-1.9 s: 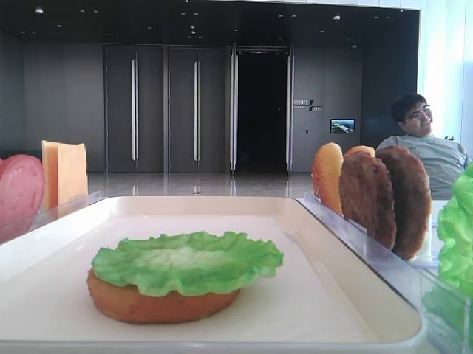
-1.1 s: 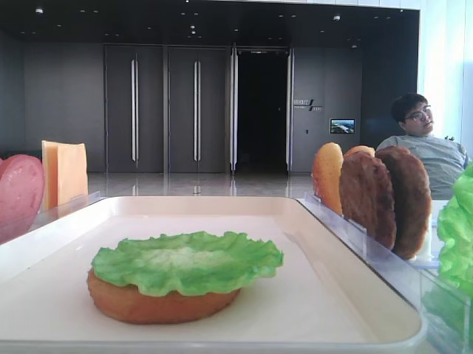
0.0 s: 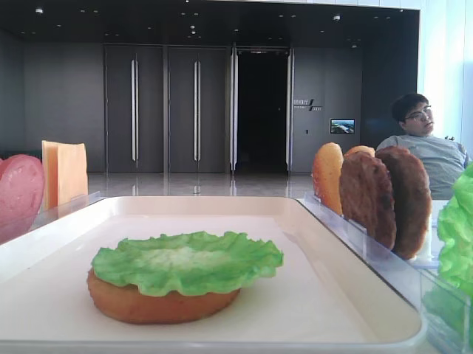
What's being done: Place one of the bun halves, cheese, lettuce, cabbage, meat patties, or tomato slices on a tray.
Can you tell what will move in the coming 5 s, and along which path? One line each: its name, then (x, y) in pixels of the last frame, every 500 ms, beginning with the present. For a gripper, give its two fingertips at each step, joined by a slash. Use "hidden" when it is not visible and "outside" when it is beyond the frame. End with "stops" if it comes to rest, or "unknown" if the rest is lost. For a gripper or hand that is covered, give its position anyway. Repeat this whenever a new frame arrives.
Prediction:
robot's left gripper: outside outside outside outside outside outside outside outside outside/(4, 79) outside/(27, 109) outside/(51, 140)

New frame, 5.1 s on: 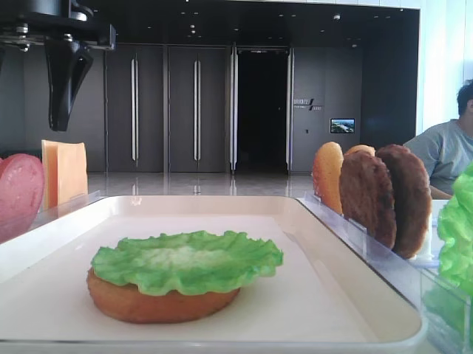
red tomato slice: (17, 199) (17, 199) (17, 199) (17, 199) (17, 199) (17, 200) (18, 200) (36, 144) (44, 97) hidden hidden
robot's left gripper: outside/(52, 140) outside/(56, 168) (6, 174)/(67, 177) (4, 174)/(64, 178) (2, 189)/(62, 194) (11, 189)/(47, 193) (15, 190)/(21, 191) (39, 140)/(45, 140) (36, 76)/(41, 76) outside outside

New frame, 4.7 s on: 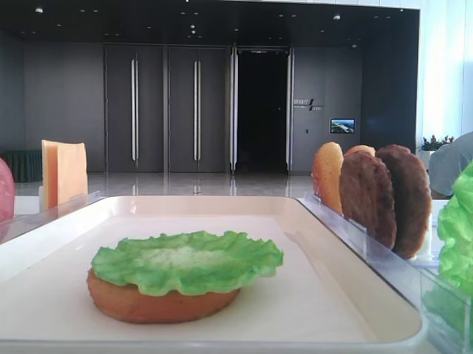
red tomato slice: hidden hidden hidden (161, 123) (209, 166) (214, 199) (213, 213) (212, 213) (204, 218) (194, 225) (183, 249)
robot's left gripper: outside outside outside (145, 105)/(151, 100) (194, 157)/(200, 152) (200, 182)/(205, 177) (198, 198)/(204, 194) (197, 199)/(203, 195) (180, 212)/(195, 200) (153, 230)/(204, 193) (82, 262)/(167, 216)

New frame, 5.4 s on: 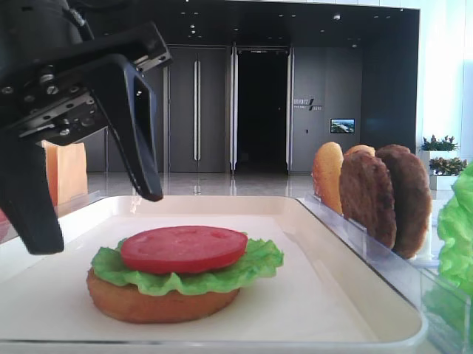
robot's left gripper: (56, 266)/(150, 217) (87, 169)/(158, 135) (102, 83)/(157, 61) outside/(32, 83) outside outside outside stops

